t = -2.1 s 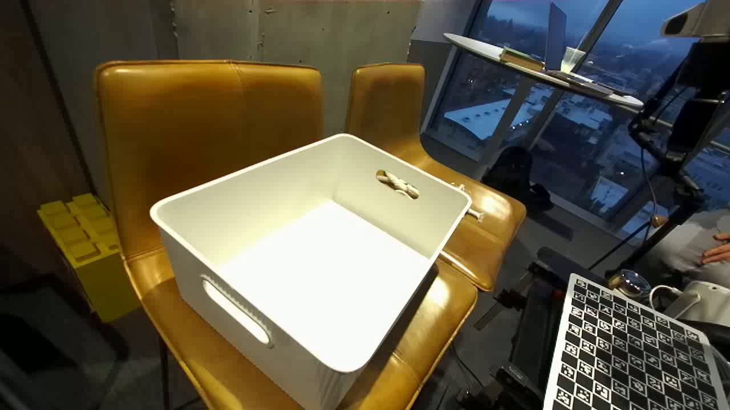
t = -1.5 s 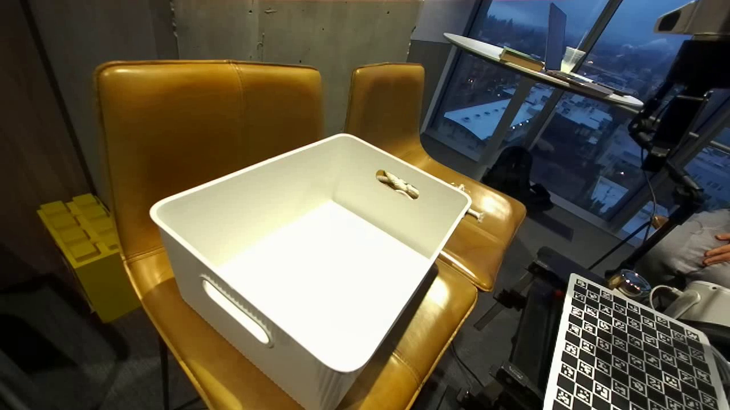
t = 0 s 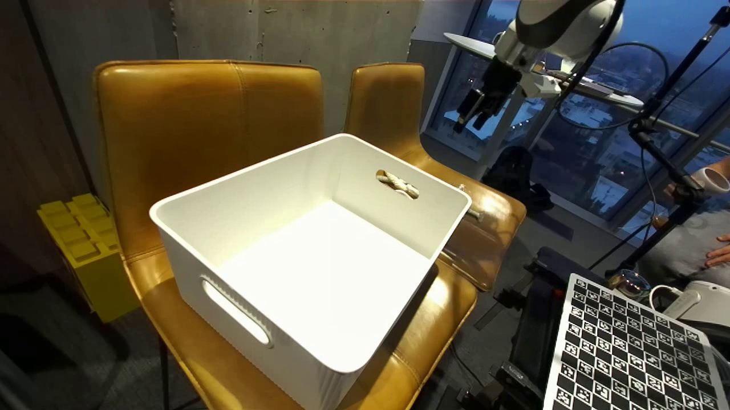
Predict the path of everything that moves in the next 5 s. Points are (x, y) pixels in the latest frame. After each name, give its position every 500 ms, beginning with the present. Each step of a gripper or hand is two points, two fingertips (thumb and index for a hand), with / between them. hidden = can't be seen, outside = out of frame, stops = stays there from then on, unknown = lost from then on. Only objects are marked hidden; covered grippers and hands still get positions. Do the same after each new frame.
thick white braided rope: (397, 183) (397, 183) (397, 183) (397, 183) (399, 181) (412, 162) (420, 130) (409, 89) (401, 62) (400, 71) (403, 83)
human hand on the left: (692, 179)/(668, 189) (668, 187)/(651, 202) (660, 194)/(644, 207) (662, 190)/(646, 205) (674, 184)/(657, 199) outside outside outside outside outside outside
gripper: (475, 128)/(457, 132) (437, 154)/(417, 159) (412, 163)/(391, 168) (401, 175)/(389, 177) (398, 170)/(395, 171) (407, 134)/(404, 134) (418, 88)/(415, 88) (422, 28)/(419, 28) outside outside outside

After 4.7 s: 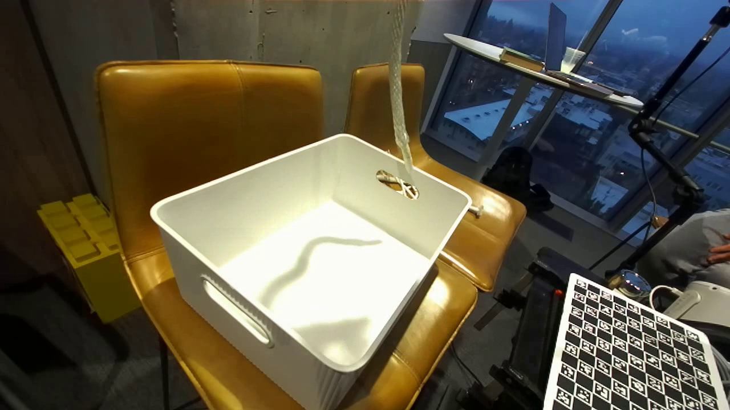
thick white braided rope: (399, 74) (404, 87) (409, 101) (395, 114) (308, 264) (299, 269) stops
human hand on the left: outside outside outside outside outside (728, 167)/(719, 178) (720, 174)/(708, 182) (713, 180)/(697, 187) (709, 180)/(692, 189) (695, 189)/(676, 203) (680, 199)/(660, 217)
gripper: outside outside outside (446, 3)/(443, 1) (438, 53)/(420, 48) (498, 82)/(477, 78) (497, 118)/(477, 118) (474, 149)/(454, 152) (463, 162)/(442, 167) (458, 164)/(437, 170) (451, 178)/(430, 184)

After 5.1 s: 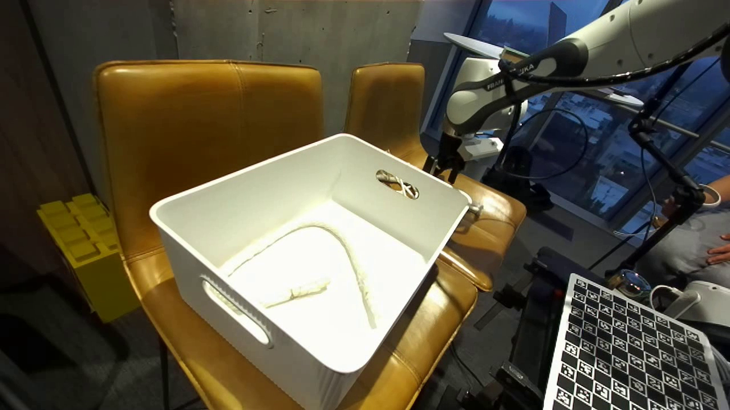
thick white frayed rope: (427, 191) (426, 191) (424, 189) (427, 157) (430, 124) (446, 128) (450, 115) (438, 77) (419, 59) (390, 71) (362, 83)
thin white knotted cord: (408, 189) (408, 189) (408, 189) (410, 179) (412, 169) (411, 179) (410, 186) stops
human hand on the left: (676, 202)/(656, 221) (678, 200)/(658, 219) (717, 181)/(697, 191) outside outside outside (724, 163)/(711, 177) outside outside outside outside
gripper: (451, 181)/(429, 188) (446, 189)/(433, 193) (440, 187)/(438, 187) (438, 150)/(435, 150) (456, 102)/(453, 102) (488, 105)/(485, 105) (491, 121)/(488, 121) (496, 53)/(494, 53) outside outside outside

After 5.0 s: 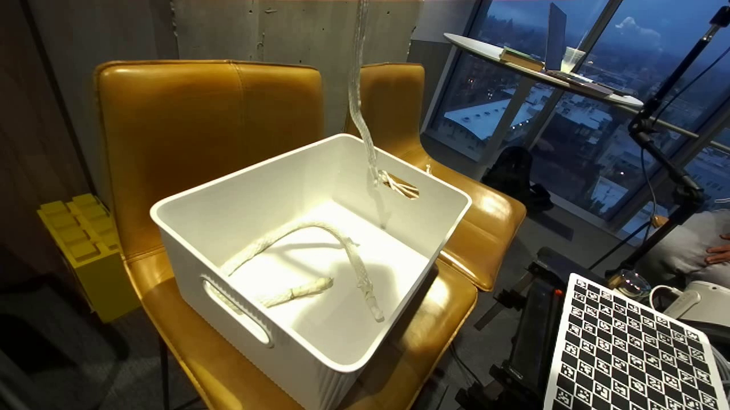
thick white frayed rope: (362, 83) (342, 98) (323, 113) (321, 191) (318, 270) stops
human hand on the left: outside outside outside outside (728, 169)/(719, 179) (715, 169)/(696, 181) (707, 172)/(689, 181) (710, 175)/(689, 185) (689, 186)/(670, 198) (674, 193)/(657, 208) (672, 194)/(655, 214)
gripper: outside outside outside (386, 47)/(380, 45) (421, 82)/(399, 80) (462, 107)/(439, 108) (464, 128)/(443, 130) (451, 140)/(430, 145) (447, 155)/(426, 161) (442, 168)/(421, 175) (437, 174)/(417, 180)

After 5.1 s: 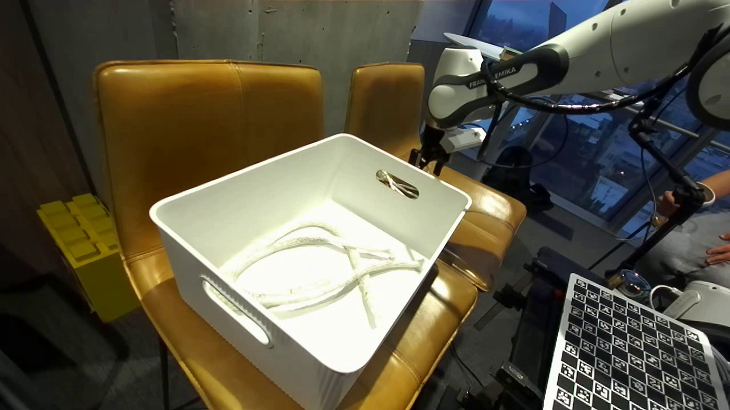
thin white knotted cord: (405, 184) (405, 184) (405, 184) (411, 177) (411, 153) (406, 114) (418, 99) (429, 85) (418, 78) (425, 64) (409, 55)
human hand on the left: (672, 195)/(655, 215) (674, 194)/(657, 214) (712, 182)/(693, 194) (727, 162)/(716, 173) outside outside outside outside outside outside outside
gripper: (436, 174)/(416, 181) (431, 179)/(417, 184) (424, 182)/(422, 183) (418, 147)/(417, 148) (412, 83)/(411, 83) outside outside outside outside outside outside

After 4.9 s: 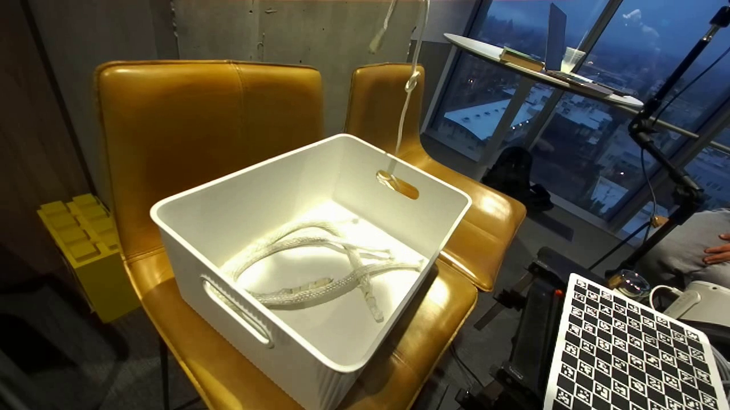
thin white knotted cord: (409, 56) (405, 49) (360, 82) (356, 84) (360, 116) (360, 169) (359, 228) (359, 236) stops
human hand on the left: outside outside outside outside outside outside (725, 159)/(714, 172) (719, 166)/(704, 177) (715, 173)/(696, 182) (717, 177)/(698, 187) (714, 178)/(697, 191)
gripper: outside outside outside outside outside outside (466, 79)/(448, 85) (467, 90)/(446, 97) (431, 126)/(406, 130) (408, 135)/(377, 131) (395, 142)/(361, 131)

